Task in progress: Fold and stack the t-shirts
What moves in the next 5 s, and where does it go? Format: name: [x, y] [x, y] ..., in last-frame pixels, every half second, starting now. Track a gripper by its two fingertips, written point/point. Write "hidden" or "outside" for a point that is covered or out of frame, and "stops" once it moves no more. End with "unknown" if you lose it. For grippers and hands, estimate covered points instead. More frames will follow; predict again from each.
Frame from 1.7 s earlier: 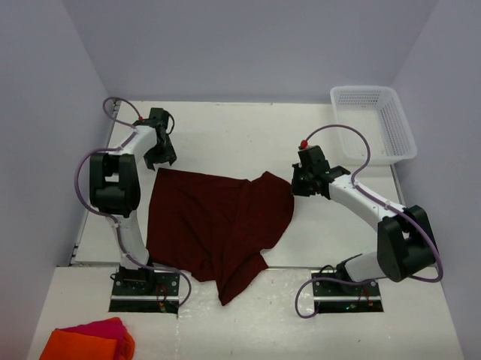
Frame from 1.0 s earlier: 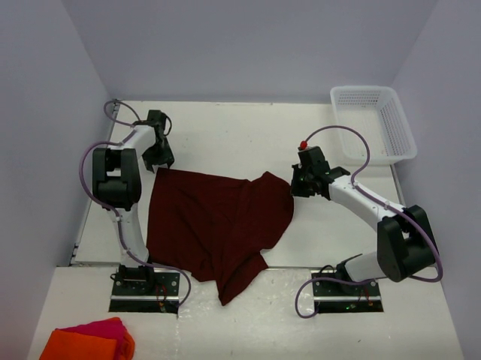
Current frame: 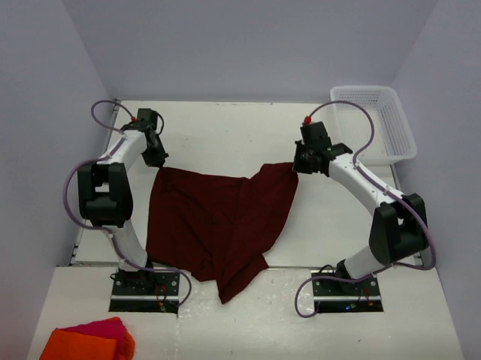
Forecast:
dark red t-shirt: [216, 221] [220, 145] [226, 111] [239, 166] [223, 208] [225, 229] [236, 236] [247, 242] [246, 193] [248, 147] [255, 112]
robot's left gripper: [162, 166]/[162, 166] [154, 105]/[154, 105] [103, 42]/[103, 42] [58, 45]/[58, 45] [24, 71]/[24, 71] [23, 78]/[23, 78] [42, 79]/[42, 79] [42, 75]/[42, 75] [128, 61]/[128, 61] [126, 63]/[126, 63] [74, 61]/[74, 61]
robot's right gripper: [295, 169]/[295, 169] [305, 65]/[305, 65] [381, 46]/[381, 46] [433, 102]/[433, 102] [454, 194]/[454, 194] [460, 238]/[460, 238] [416, 203]/[416, 203] [451, 243]/[451, 243] [310, 18]/[310, 18] [339, 18]/[339, 18] [409, 45]/[409, 45]

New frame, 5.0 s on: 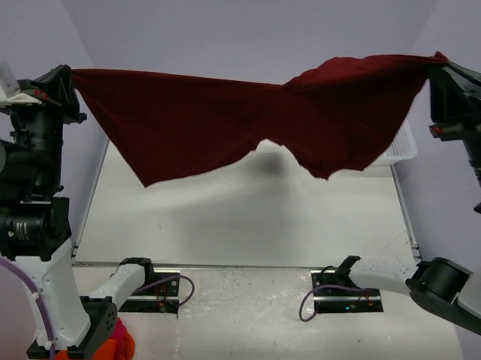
dark red t-shirt: [258, 117] [248, 155] [238, 193] [246, 156] [246, 157] [243, 165] [243, 166] [243, 173] stops
robot's left gripper: [66, 63]/[66, 63] [90, 48]/[90, 48] [161, 125]/[161, 125] [164, 120]/[164, 120] [166, 111]/[166, 111] [168, 129]/[168, 129] [168, 132]/[168, 132] [147, 152]/[166, 143] [164, 128]/[164, 128] [181, 135]/[181, 135] [181, 147]/[181, 147]
robot's right gripper: [431, 50]/[431, 50] [407, 31]/[407, 31] [298, 74]/[298, 74] [291, 83]/[291, 83] [297, 88]/[297, 88] [295, 110]/[295, 110] [298, 126]/[298, 126] [297, 150]/[317, 146] [284, 110]/[288, 110] [273, 134]/[278, 134] [279, 147]/[279, 147]

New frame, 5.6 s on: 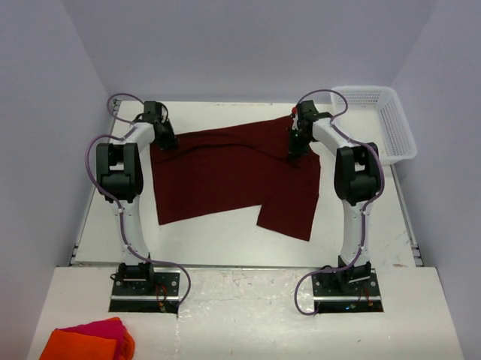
robot's left gripper: [177, 147]/[177, 147] [172, 146]/[173, 146] [231, 112]/[234, 112] [252, 135]/[254, 135] [256, 137]/[259, 136] [258, 140]/[261, 140] [260, 141]/[260, 141] [261, 144]/[261, 144] [262, 142]/[262, 142] [240, 183]/[255, 184] [224, 150]/[224, 150]
robot's right gripper: [288, 160]/[288, 160] [284, 148]/[292, 149] [291, 165]/[291, 165] [288, 168]/[288, 168] [288, 170]/[288, 170] [289, 169]/[289, 169] [288, 169]/[288, 169] [286, 169]/[286, 169] [284, 172]/[284, 172] [283, 172]/[283, 172] [291, 156]/[291, 156]

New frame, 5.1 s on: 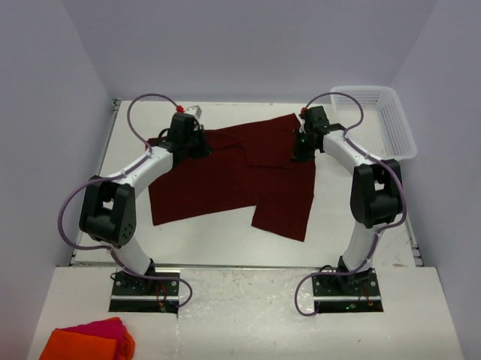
robot's left gripper: [211, 151]/[211, 151] [188, 160]/[188, 160] [188, 178]/[188, 178] [180, 176]/[180, 176] [179, 181]/[179, 181] [178, 182]/[178, 182] [177, 182]/[177, 182] [178, 182]/[178, 182] [182, 184]/[182, 184] [250, 214]/[250, 214] [276, 230]/[276, 230]
robot's right gripper: [291, 161]/[291, 161] [285, 167]/[285, 167] [291, 184]/[292, 184] [299, 219]/[308, 221] [303, 230]/[311, 234] [302, 237]/[308, 241] [298, 234]/[303, 236] [298, 239]/[306, 242] [297, 229]/[303, 234] [302, 226]/[302, 226] [302, 220]/[302, 220]

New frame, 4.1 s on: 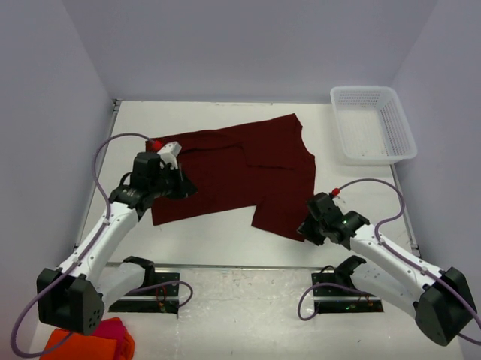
robot's left gripper: [198, 189]/[198, 189] [269, 227]/[269, 227] [279, 224]/[279, 224] [279, 220]/[279, 220] [262, 226]/[262, 226] [263, 227]/[263, 227] [263, 227]/[263, 227] [262, 229]/[262, 229] [256, 224]/[256, 224] [190, 199]/[207, 197] [155, 218]/[165, 213]
robot's right gripper: [297, 231]/[303, 235] [302, 221]/[302, 221] [302, 223]/[302, 223] [301, 226]/[306, 229] [296, 238]/[300, 241] [284, 250]/[288, 252] [279, 249]/[284, 251] [277, 248]/[280, 249] [280, 246]/[280, 246] [278, 238]/[278, 238] [272, 236]/[272, 236]

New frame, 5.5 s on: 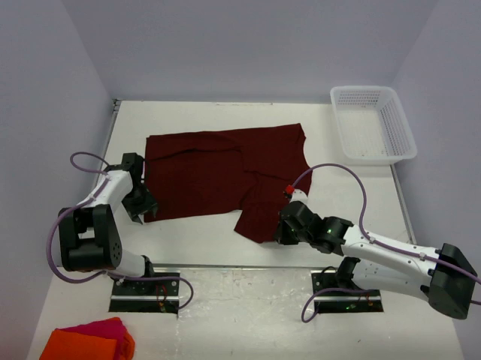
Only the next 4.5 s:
dark red t-shirt: [231, 178] [231, 178] [231, 178] [231, 178] [232, 178] [231, 177] [232, 171] [234, 164] [232, 161] [231, 158]
robot's left gripper: [143, 222]/[153, 216] [140, 223]/[149, 217] [142, 219]/[149, 214] [150, 217]/[150, 217] [151, 209]/[151, 209] [157, 213]/[157, 213] [151, 206]/[151, 206] [143, 180]/[143, 180] [143, 173]/[143, 173] [145, 173]/[145, 173]
robot's right gripper: [273, 236]/[273, 236] [274, 237]/[274, 237] [275, 239]/[275, 239] [275, 239]/[275, 239] [281, 237]/[281, 237] [290, 214]/[290, 214] [307, 198]/[307, 198] [305, 168]/[305, 168] [298, 143]/[298, 143] [294, 123]/[294, 123]

